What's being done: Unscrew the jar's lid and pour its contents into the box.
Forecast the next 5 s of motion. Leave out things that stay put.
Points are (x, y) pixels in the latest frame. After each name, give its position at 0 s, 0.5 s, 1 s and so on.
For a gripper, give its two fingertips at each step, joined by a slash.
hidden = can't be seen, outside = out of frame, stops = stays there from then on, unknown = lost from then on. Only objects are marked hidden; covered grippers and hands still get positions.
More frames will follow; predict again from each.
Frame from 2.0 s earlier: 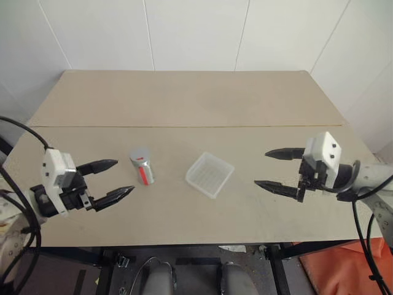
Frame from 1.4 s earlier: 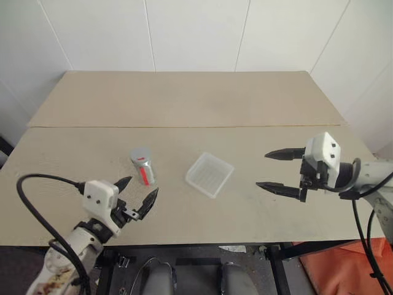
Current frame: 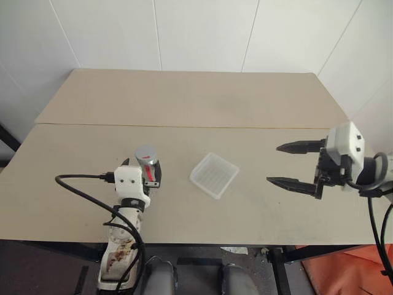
silver jar with red stripe: (144, 168) (144, 168) (145, 166) (150, 159) (153, 147) (155, 126) (183, 131) (183, 132) (181, 136) (178, 145) (177, 143)
gray lid with red mark: (145, 154) (145, 154) (146, 152) (150, 144) (151, 131) (150, 106) (180, 112) (182, 113) (182, 117) (178, 124) (174, 123)
left gripper: (129, 158)/(158, 160) (132, 155)/(162, 155) (136, 151)/(164, 151) (143, 142)/(166, 145) (149, 129)/(167, 137) (157, 104)/(171, 123) (188, 109)/(196, 130) (189, 110)/(197, 132) (190, 116)/(195, 140) (190, 125)/(192, 149) (186, 121)/(191, 145)
right gripper: (276, 149)/(266, 178) (275, 149)/(266, 180) (274, 149)/(265, 180) (271, 144)/(261, 176) (259, 133)/(249, 165) (216, 101)/(202, 128) (183, 90)/(164, 114) (179, 98)/(162, 119) (170, 105)/(165, 127) (163, 111)/(170, 137) (174, 89)/(169, 120)

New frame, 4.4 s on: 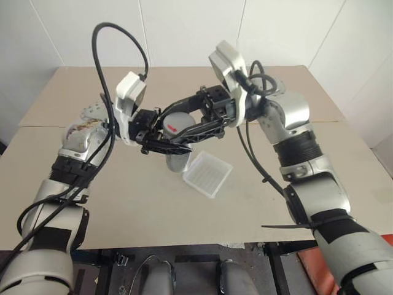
silver jar with red stripe: (178, 145) (177, 144) (179, 139) (183, 136) (180, 136) (177, 137) (187, 135) (183, 135) (174, 138) stops
gray lid with red mark: (179, 124) (173, 124) (177, 122) (182, 118) (179, 117) (175, 119) (185, 116) (182, 116) (171, 119) (171, 117) (174, 116)
left gripper: (191, 125)/(192, 150) (186, 122)/(190, 146) (188, 118)/(193, 140) (191, 116)/(196, 138) (190, 116)/(193, 137) (190, 118)/(191, 138) (194, 114)/(198, 136) (193, 116)/(196, 137) (189, 119)/(188, 140) stops
right gripper: (161, 117)/(170, 141) (170, 89)/(169, 121) (188, 87)/(170, 114) (181, 97)/(162, 122) (197, 98)/(179, 122) (215, 90)/(196, 111) (174, 90)/(158, 112) (174, 96)/(158, 120) (212, 97)/(201, 116) (190, 92)/(180, 115) (167, 97)/(157, 122)

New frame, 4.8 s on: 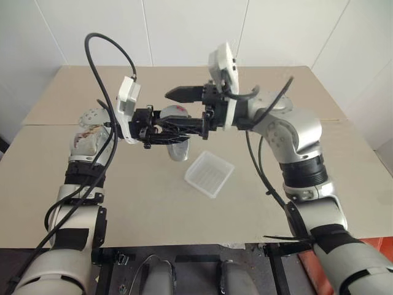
right gripper: (165, 95)/(154, 121) (170, 101)/(161, 125) (192, 102)/(182, 124) (202, 101)/(192, 125) (180, 99)/(168, 127) (171, 100)/(158, 125) (176, 102)/(163, 126) (181, 106)/(170, 133) (175, 103)/(162, 129) (173, 105)/(161, 127) (170, 106)/(160, 125)

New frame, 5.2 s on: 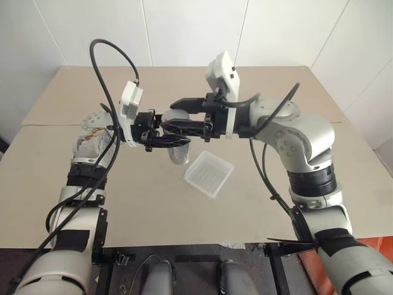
silver jar with red stripe: (177, 139) (177, 139) (176, 138) (179, 133) (192, 124) (208, 115) (213, 129) (198, 107) (184, 137) (192, 90) (222, 140)
gray lid with red mark: (176, 119) (217, 127) (268, 136) (278, 176) (279, 180) stops
left gripper: (192, 121)/(191, 141) (191, 121)/(190, 141) (189, 122)/(190, 141) (188, 115)/(194, 135) (198, 110)/(209, 123) (218, 111)/(227, 112) (226, 132)/(231, 137) (203, 96)/(212, 110) (182, 122)/(198, 128) (206, 92)/(211, 82) (232, 146)/(236, 151)
right gripper: (170, 106)/(160, 125) (210, 116)/(198, 130) (261, 127)/(247, 136) (276, 164)/(261, 174) (265, 161)/(251, 179) (252, 156)/(241, 176) (251, 150)/(239, 168) (252, 151)/(239, 169) (251, 150)/(238, 165) (257, 146)/(242, 162) (257, 146)/(243, 161)

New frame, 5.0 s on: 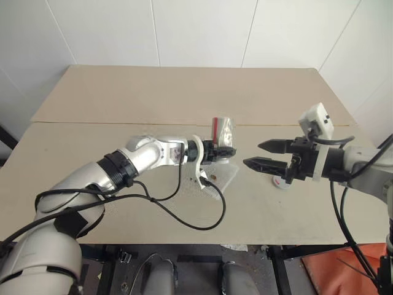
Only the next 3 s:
silver jar with red stripe: (222, 140) (211, 123) (186, 135) (178, 150) (177, 154) stops
left gripper: (232, 146)/(236, 151) (222, 126)/(229, 122) (186, 124)/(201, 127) (173, 138)/(193, 142) (169, 142)/(190, 153) (156, 152)/(174, 170) (122, 155)/(136, 183)
right gripper: (257, 146)/(243, 161) (258, 145)/(244, 160) (259, 141)/(245, 155) (258, 141)/(244, 157) (257, 141)/(243, 157) (258, 146)/(244, 162) (261, 154)/(249, 172)

